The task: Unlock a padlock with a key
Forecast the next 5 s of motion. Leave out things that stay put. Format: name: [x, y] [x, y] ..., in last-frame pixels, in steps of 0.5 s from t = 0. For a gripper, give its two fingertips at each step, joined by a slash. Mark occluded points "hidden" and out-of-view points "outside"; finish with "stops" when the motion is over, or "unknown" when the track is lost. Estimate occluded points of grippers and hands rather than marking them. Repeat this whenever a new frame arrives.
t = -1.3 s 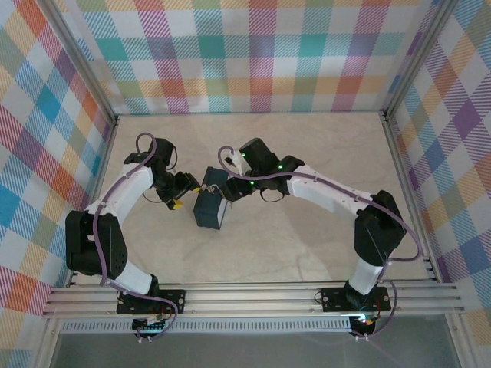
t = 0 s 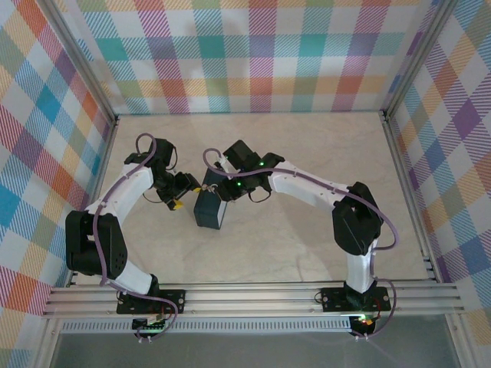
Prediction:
blue Starry Night tin box: [212, 198] [212, 195] [212, 192] [212, 192] [212, 192] [212, 192] [212, 191] [212, 190] [215, 188] [229, 179] [229, 180]
small black padlock with key: [221, 194] [220, 188] [219, 181] [241, 185] [274, 195] [294, 200] hidden hidden hidden [294, 200] [294, 200]
robot's left gripper: [181, 202]/[196, 191] [183, 206]/[196, 195] [183, 207]/[196, 195] [176, 205]/[190, 192] [171, 206]/[185, 193] [167, 209]/[182, 196] [167, 211]/[182, 199] [166, 212]/[181, 200] [160, 210]/[175, 198] [176, 208]/[191, 197] [200, 189]/[215, 180]
robot's right gripper: [221, 190]/[228, 186] [221, 186]/[227, 183] [217, 176]/[224, 176] [235, 167]/[242, 168] [291, 200]/[301, 201] [252, 181]/[274, 178] [202, 198]/[228, 189] [193, 189]/[220, 182] [203, 189]/[223, 186] [225, 178]/[240, 181] [225, 179]/[241, 183]

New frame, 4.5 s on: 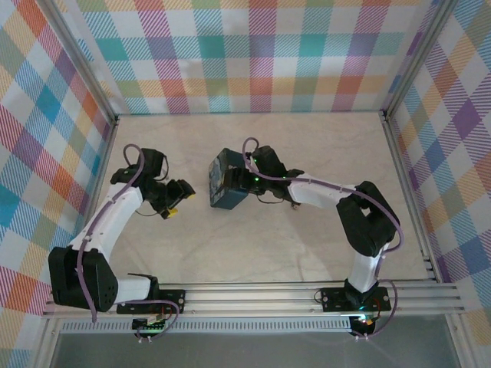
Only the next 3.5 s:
robot's left gripper: [175, 208]/[190, 197] [200, 189]/[215, 180] [207, 188]/[221, 180] [207, 186]/[222, 179] [158, 173]/[187, 169] [149, 186]/[176, 183] [155, 180]/[181, 179] [156, 180]/[182, 179]
robot's right gripper: [224, 178]/[240, 181] [225, 179]/[241, 183] [237, 183]/[255, 188] [244, 186]/[266, 189] [311, 168]/[338, 171] [337, 184]/[364, 189] [328, 176]/[354, 177] [328, 175]/[354, 177]

